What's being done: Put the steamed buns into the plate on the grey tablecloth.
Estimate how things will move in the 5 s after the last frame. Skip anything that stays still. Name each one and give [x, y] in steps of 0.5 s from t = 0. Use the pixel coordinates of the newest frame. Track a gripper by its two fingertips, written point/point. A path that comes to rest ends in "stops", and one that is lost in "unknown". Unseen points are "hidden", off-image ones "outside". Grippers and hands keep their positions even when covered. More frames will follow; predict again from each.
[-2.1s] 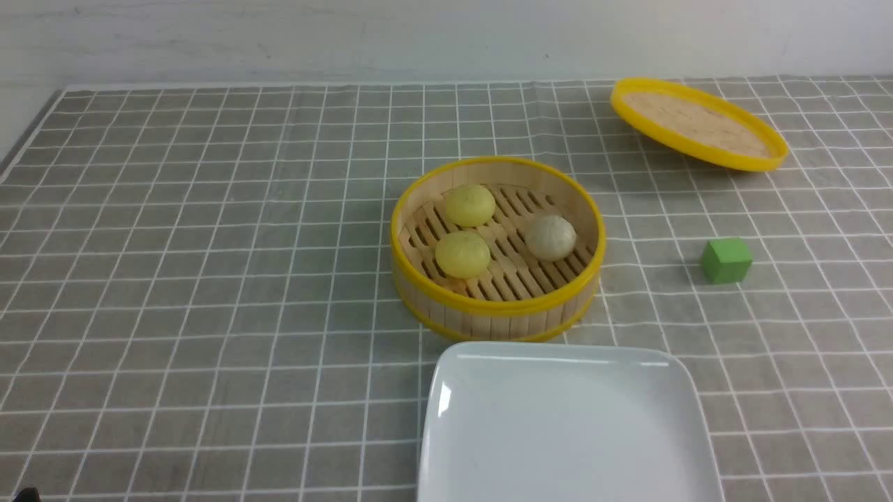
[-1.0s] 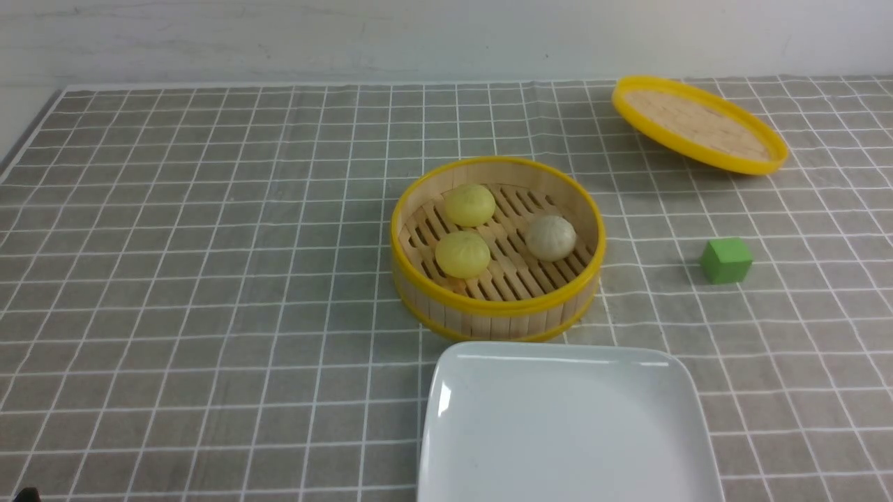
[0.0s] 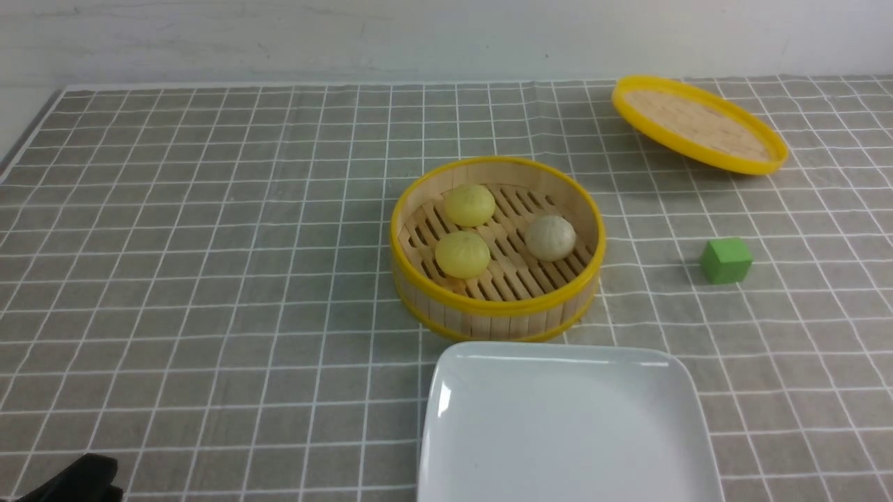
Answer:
yellow steamed bun: [462, 255] [462, 255] [462, 255] [463, 256] [464, 256] [471, 281] [487, 341] [503, 400] [512, 436] stops
yellow steamed bun: [470, 205] [470, 205] [470, 205] hidden hidden hidden hidden hidden [470, 206] [480, 220] [503, 250]
robot's left gripper: [102, 496]/[98, 470] [20, 371]/[20, 371] [260, 293]/[260, 293] [414, 219]/[439, 221] [441, 241]/[485, 246] [462, 194]/[464, 194] [511, 400]/[516, 402] [491, 366]/[548, 380] [465, 171]/[519, 170] [472, 207]/[502, 209] [442, 55]/[445, 55]
robot's right gripper: outside outside [863, 417]/[867, 417] [828, 402]/[842, 403] [824, 384]/[840, 386] [825, 390]/[842, 392] [823, 393]/[842, 395] stops

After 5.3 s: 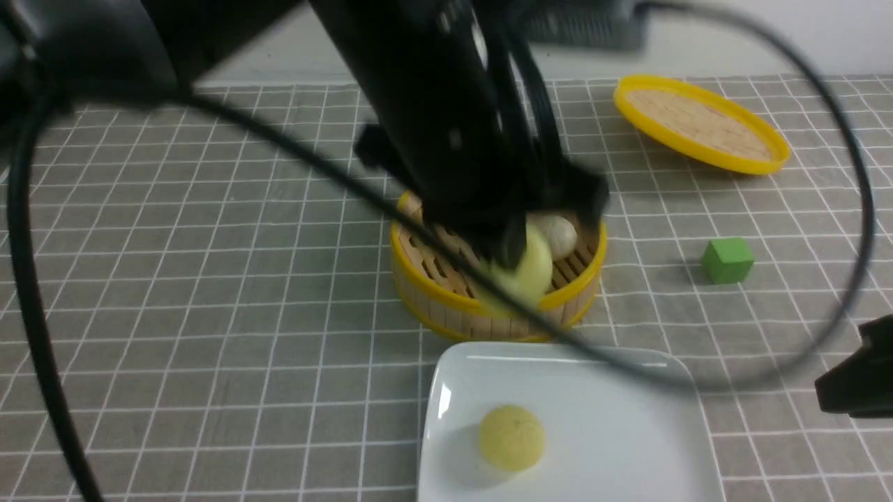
white steamed bun: [551, 237] [551, 237] [551, 237] [551, 237] [551, 237] [577, 251] [703, 321] [646, 466] [631, 485] stops
robot's left gripper: [509, 254]/[512, 255] [520, 500]/outside [500, 453]/[553, 470] [252, 259]/[253, 260] [251, 309]/[252, 309] [254, 301]/[257, 301] [257, 296]/[261, 296] [263, 277]/[267, 277] stops
robot's right gripper: [819, 396]/[843, 399] [817, 396]/[843, 399] [810, 387]/[835, 391] [692, 293]/[692, 293] [540, 221]/[565, 209] [555, 223]/[558, 222] [708, 303]/[711, 302] [635, 463]/[658, 458] [765, 379]/[769, 376] [875, 341]/[875, 341] [873, 343]/[874, 343]

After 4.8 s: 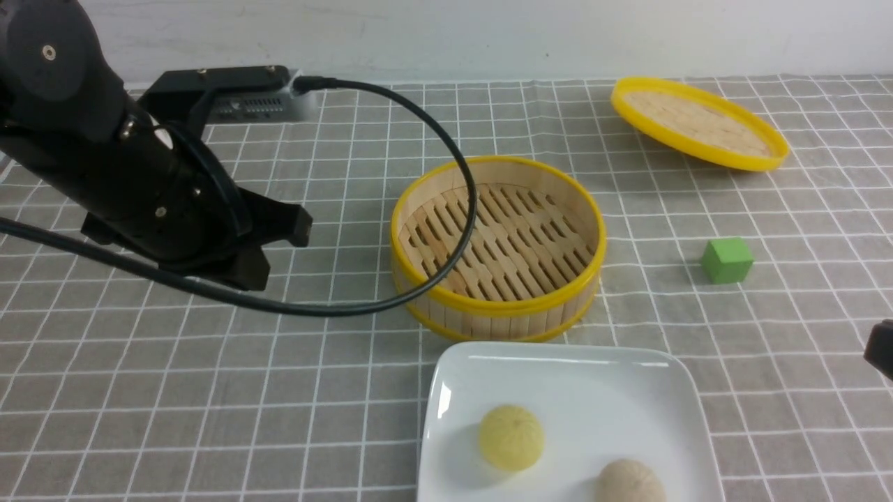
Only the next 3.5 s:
robot's left gripper: [257, 278]/[264, 279] [255, 278]/[263, 278] [182, 232]/[192, 233] outside [100, 441]/[102, 441] [11, 454]/[16, 453] outside outside
robot's right gripper: [874, 341]/[874, 341] outside outside outside stops

